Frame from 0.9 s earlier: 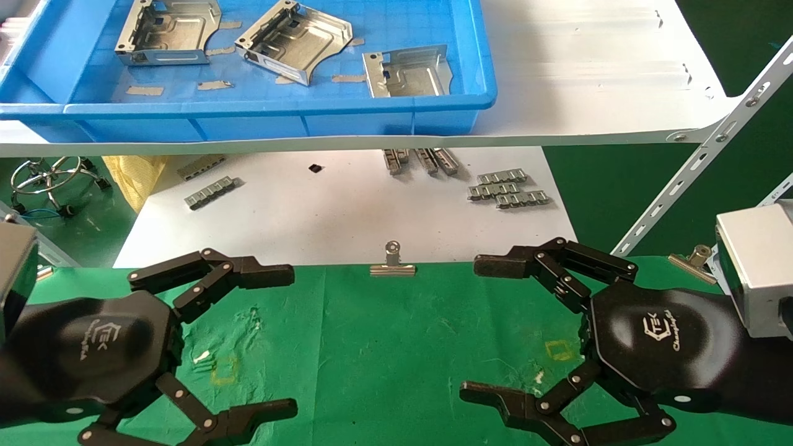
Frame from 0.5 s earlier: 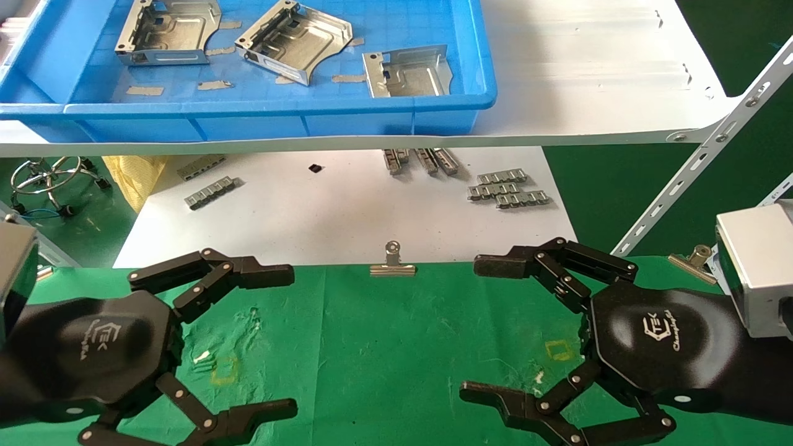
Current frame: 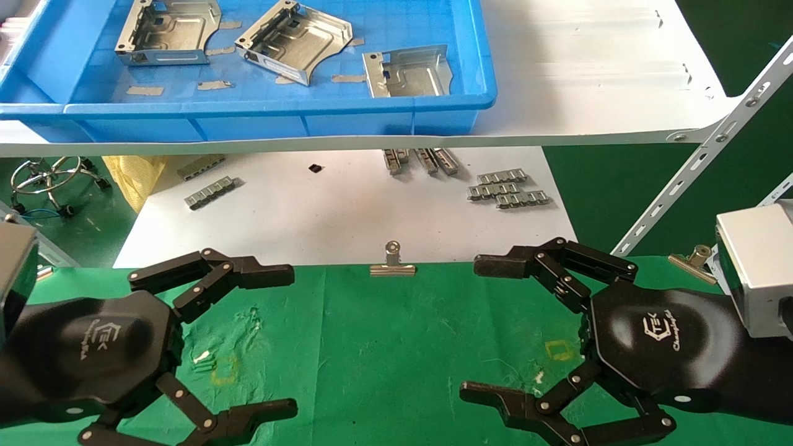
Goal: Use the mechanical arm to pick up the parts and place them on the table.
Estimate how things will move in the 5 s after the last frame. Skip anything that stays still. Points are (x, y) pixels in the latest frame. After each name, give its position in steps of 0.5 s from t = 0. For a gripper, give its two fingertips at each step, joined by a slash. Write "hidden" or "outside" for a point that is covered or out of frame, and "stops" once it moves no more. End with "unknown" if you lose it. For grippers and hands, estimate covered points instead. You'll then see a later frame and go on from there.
stamped metal bracket: (294, 42) (294, 42) (294, 42) (294, 42) (294, 42) (294, 42) (294, 42) (294, 42) (297, 42) (299, 44) (309, 19)
robot's left gripper: (291, 394)/(290, 286) (291, 394)/(290, 286) (291, 394)/(290, 286) (291, 394)/(290, 286) (291, 391)/(290, 283) (297, 200)/(274, 119) (309, 1)/outside (304, 14)/outside (293, 28)/(256, 3) (284, 32)/(264, 19) (284, 5)/outside
robot's right gripper: (509, 375)/(511, 277) (506, 371)/(508, 279) (496, 353)/(499, 290) (490, 331)/(491, 307) stops

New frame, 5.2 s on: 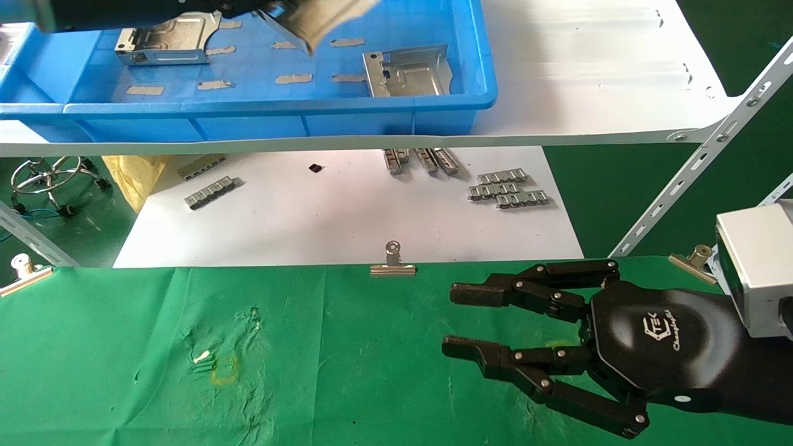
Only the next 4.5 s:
stamped metal bracket: (315, 4) (316, 127) (259, 303) (208, 407) (215, 386) (220, 370) stops
robot's left gripper: outside (322, 32)/(319, 21) (277, 238)/(277, 226) (224, 357)/(226, 347) (220, 350)/(222, 341) (233, 319)/(234, 304) (238, 294)/(230, 261) (249, 304)/(238, 253) (269, 315)/(259, 252) (282, 331)/(274, 257)
robot's right gripper: (490, 331)/(491, 307) (496, 352)/(498, 291) (506, 370)/(508, 279) stops

